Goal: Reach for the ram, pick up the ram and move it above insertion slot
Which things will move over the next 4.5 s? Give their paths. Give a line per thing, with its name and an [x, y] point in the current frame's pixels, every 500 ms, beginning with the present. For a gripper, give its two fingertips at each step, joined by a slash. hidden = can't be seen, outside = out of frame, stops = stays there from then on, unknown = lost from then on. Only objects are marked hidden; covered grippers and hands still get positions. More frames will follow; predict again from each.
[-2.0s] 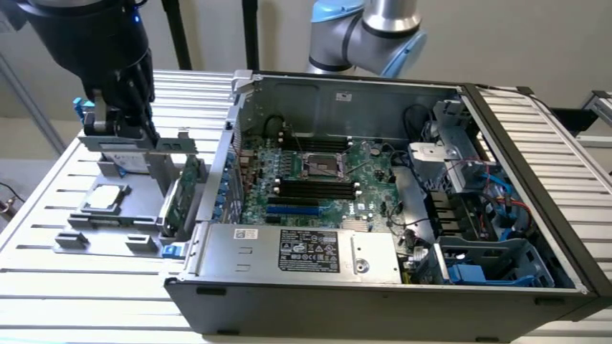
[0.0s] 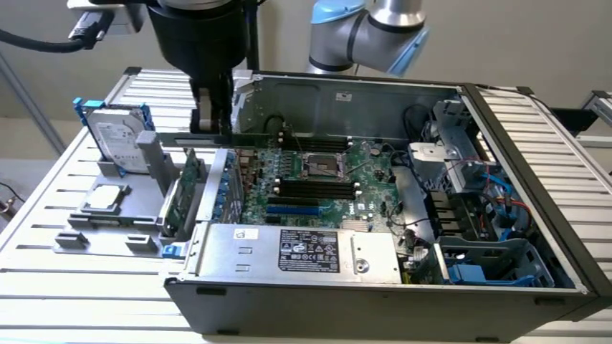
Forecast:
green RAM stick: [211, 140] [229, 140] [249, 140] [269, 139] [282, 134] [291, 128] [297, 127] [304, 127] [310, 128] [314, 129]
gripper: [225, 139]/[225, 141] [244, 138]/[244, 140] [263, 139]/[263, 141] [281, 138]/[281, 140] [293, 133]/[294, 135] [301, 127]/[302, 129] [308, 125]/[308, 127] [315, 126]/[315, 128] [321, 128]/[321, 130] [326, 128]/[326, 130]

